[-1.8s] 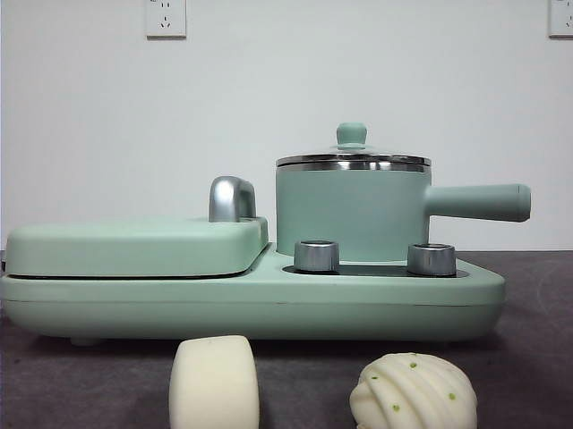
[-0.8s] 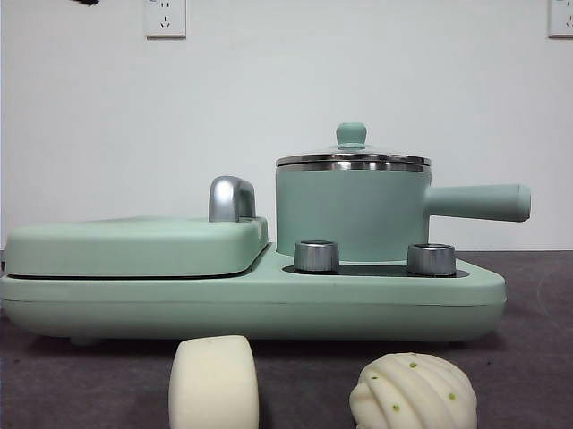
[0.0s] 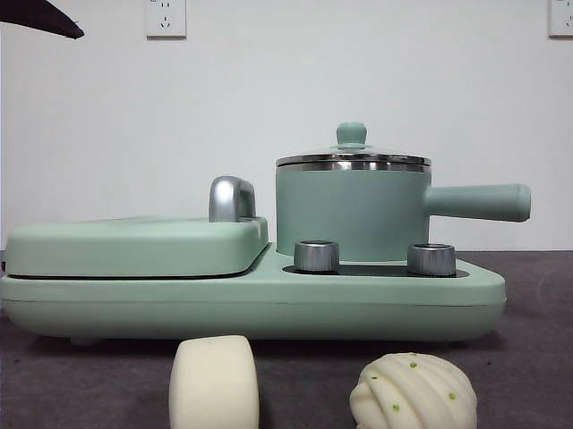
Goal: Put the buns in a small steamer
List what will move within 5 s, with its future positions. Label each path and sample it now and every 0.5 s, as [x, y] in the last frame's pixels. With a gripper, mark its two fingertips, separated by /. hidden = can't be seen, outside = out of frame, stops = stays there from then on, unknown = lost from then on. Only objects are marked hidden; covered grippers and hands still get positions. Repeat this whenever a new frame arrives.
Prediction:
glass pot lid with green knob: [353, 151] [353, 151] [353, 151] [353, 151] [353, 151] [353, 151] [349, 143] [289, 93] [215, 73] [167, 78] [167, 78]
plain white rectangular bun: [214, 386] [214, 386] [214, 386] [214, 386] [214, 386] [214, 386] [214, 386] [214, 386] [214, 386] [214, 384] [238, 295]
left gripper: [82, 36]/[103, 0] [104, 31]/[130, 0] [152, 33]/[189, 2] [241, 77]/[295, 27] [308, 123]/[356, 98] [336, 143]/[372, 132] [334, 132]/[363, 129] [275, 78]/[302, 74] [203, 59]/[228, 55] [156, 64]/[181, 62] [156, 64]/[181, 62]
right gripper: outside outside outside outside outside outside outside [439, 0]/[479, 23] [301, 143]/[392, 159] [154, 329]/[283, 327] [206, 307]/[274, 286]

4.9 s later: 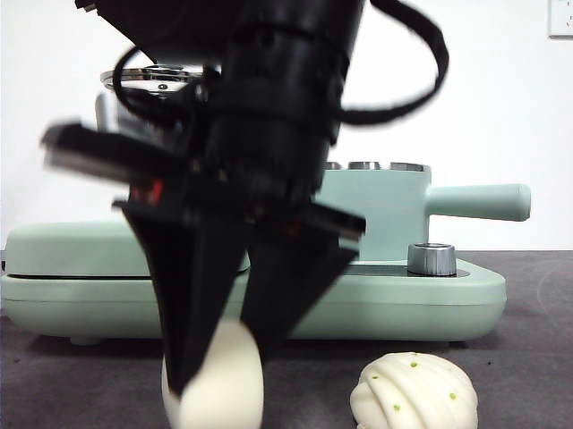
plain white rectangular bun: [213, 378] [299, 96] [333, 174] hidden hidden hidden hidden hidden hidden hidden hidden
twisted bun with green specks: [414, 395] [414, 395] [414, 395] [414, 395] [414, 395] [414, 395] [414, 395] [414, 395] [406, 287] [392, 98] [380, 161]
right gripper: [176, 393]/[254, 365] [278, 98]/[323, 95] [317, 174]/[346, 172] [315, 200]/[346, 200] [295, 139]/[346, 156] [398, 29]/[459, 65] [523, 234]/[568, 257] [416, 374]/[471, 354] [390, 292]/[440, 275] [383, 90]/[425, 87] [370, 157]/[397, 156]

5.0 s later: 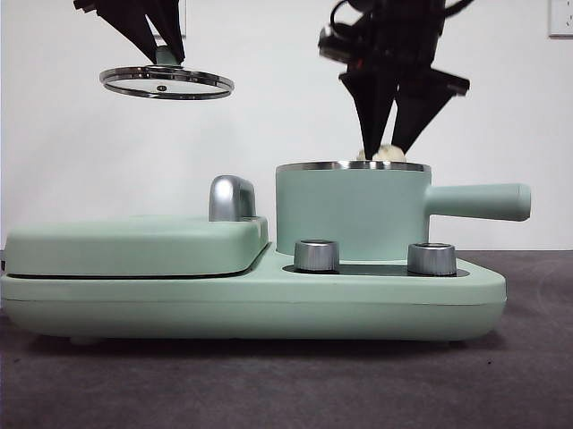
glass pot lid with green knob: [167, 78] [167, 78] [167, 78] [183, 76] [247, 63] [340, 88] [359, 137] [354, 146] [354, 147] stops
left gripper: [156, 64]/[182, 63] [156, 64]/[182, 63] [157, 64]/[182, 63] [171, 60]/[197, 58] [231, 44]/[260, 42] [320, 68]/[352, 63] [342, 123]/[371, 118] [338, 133]/[367, 130] [338, 136]/[368, 132] [338, 143]/[367, 139] [327, 122]/[359, 115]
right gripper: [370, 161]/[396, 160] [368, 196]/[397, 197] [346, 109]/[396, 120] outside outside outside outside outside outside outside outside

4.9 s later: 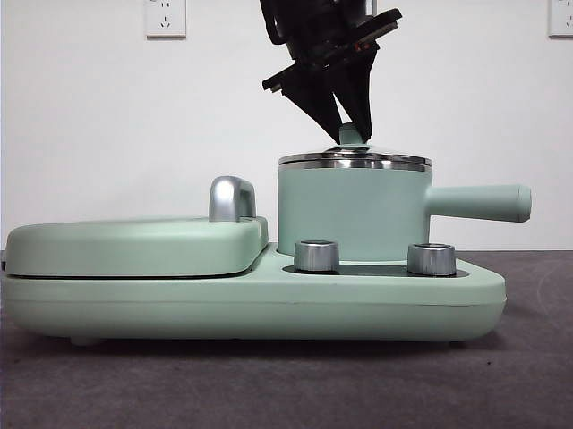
left gripper: [339, 144]/[368, 140] [277, 39]/[324, 17] outside outside outside outside outside outside outside outside outside

